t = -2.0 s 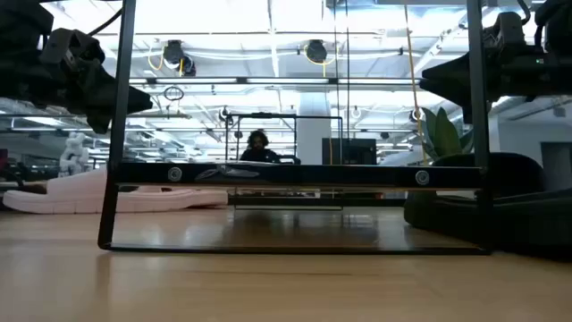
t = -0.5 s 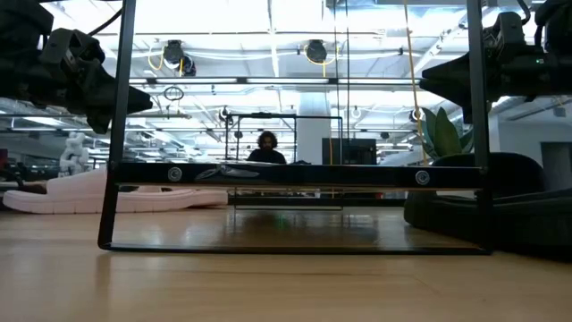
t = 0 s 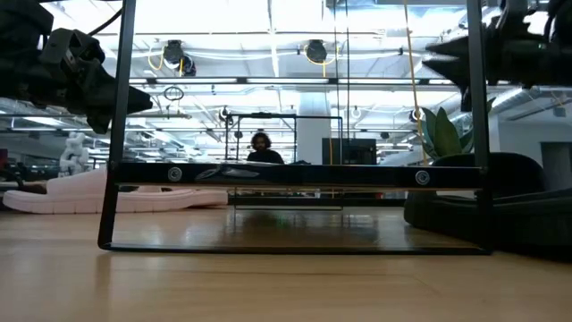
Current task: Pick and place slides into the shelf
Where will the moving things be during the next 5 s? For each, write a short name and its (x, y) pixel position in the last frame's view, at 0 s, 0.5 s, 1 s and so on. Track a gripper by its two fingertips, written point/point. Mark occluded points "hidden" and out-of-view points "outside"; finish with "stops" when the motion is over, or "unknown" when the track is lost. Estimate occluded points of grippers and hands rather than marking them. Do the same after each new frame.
robot's left gripper: (151, 106)/(149, 100) (152, 99)/(150, 93) (151, 46)/(149, 36) (140, 68)/(141, 60) outside (210, 0)/outside (186, 76)/(190, 72) (171, 130)/(175, 125) (158, 161)/(165, 155) (150, 169)/(168, 159) (155, 184)/(174, 174)
robot's right gripper: (426, 53)/(423, 64) outside outside outside outside outside outside outside outside stops

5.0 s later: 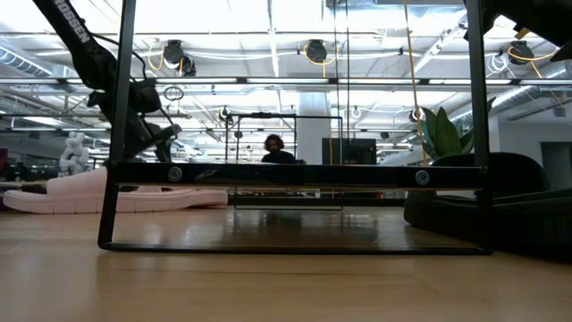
pink slide sandal: (172, 194) (175, 194) (178, 194) (185, 194) (183, 168) (175, 125) (175, 63) (203, 5) (269, 15) (278, 69) (264, 100)
robot's left gripper: (155, 184)/(174, 174) (154, 187)/(174, 178) (160, 186)/(178, 174) (167, 181)/(172, 178) (169, 176)/(169, 176) (169, 127)/(169, 127) (157, 22)/(157, 22) outside outside (256, 23)/(256, 23) (244, 56)/(244, 56)
robot's right gripper: outside outside outside outside outside outside/(428, 4) (401, 61)/(404, 69) (411, 44)/(414, 52) (413, 45)/(416, 53) (421, 51)/(426, 56) (425, 45)/(432, 49)

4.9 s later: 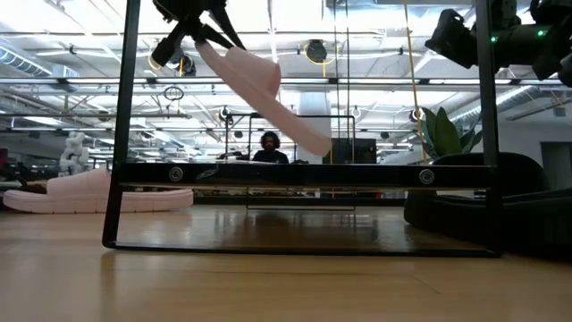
pink slide sandal: (262, 96) (273, 119) (301, 114) (319, 125) (320, 143) (308, 152) (299, 156) (294, 159) (290, 161) stops
black metal shoe rack: (304, 130) (304, 130) (313, 130) (317, 130) (317, 130) (317, 130) (316, 130) (311, 130) stops
robot's left gripper: (244, 51)/(244, 51) (261, 78)/(261, 78) (289, 43)/(289, 43) (323, 88)/(323, 88) (307, 114)/(307, 114) (294, 125)/(294, 125) (284, 134)/(284, 134) (272, 144)/(272, 144) (272, 145)/(272, 145) (267, 151)/(267, 151) (269, 147)/(269, 147)

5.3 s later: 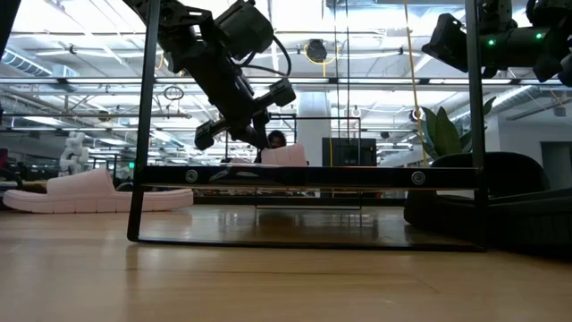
robot's left gripper: (269, 147)/(269, 147) (267, 148)/(271, 146) (264, 148)/(275, 142) (239, 119)/(251, 113) (104, 106)/(123, 102) (30, 148)/(57, 145) (35, 162)/(61, 160) (46, 170)/(70, 170) (56, 172)/(78, 172) (40, 180)/(65, 182) (52, 201)/(76, 199)

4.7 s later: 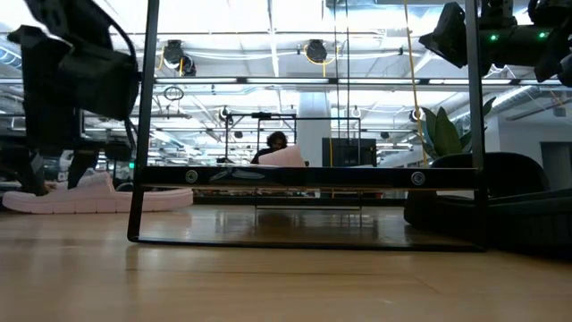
pink slide sandal: (97, 196) (108, 195) (118, 195) (122, 195) (126, 195) (133, 194) (136, 194) (144, 195) (154, 194) (157, 192) (160, 194)
robot's left gripper: (41, 200)/(66, 200) (67, 189)/(90, 185) (76, 203)/(98, 196) (80, 190)/(100, 183) (93, 191)/(111, 182) (106, 186)/(123, 176) (110, 185)/(127, 175) (121, 196)/(136, 186) (135, 190)/(148, 178) (145, 182)/(157, 171) (150, 188)/(161, 175)

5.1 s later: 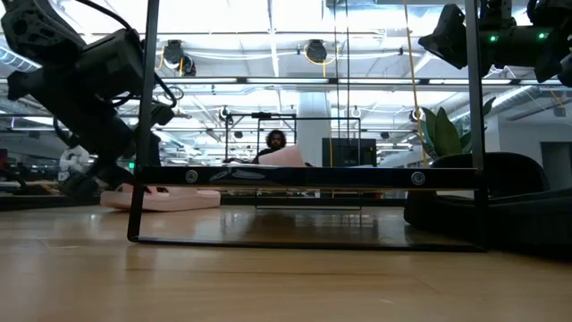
pink slide sandal: (160, 195) (163, 192) (166, 159) (183, 81) (228, 43) (272, 83) (293, 119) (297, 147) (298, 154) (299, 160) (298, 160)
robot's left gripper: (152, 190)/(163, 177) (157, 187)/(166, 176) (167, 152)/(167, 151) (177, 40)/(177, 40) (205, 8)/(205, 8) (244, 58)/(244, 58) (265, 101)/(265, 101) (274, 119)/(274, 119) (281, 143)/(281, 143) (276, 147)/(276, 147) (275, 146)/(275, 146)

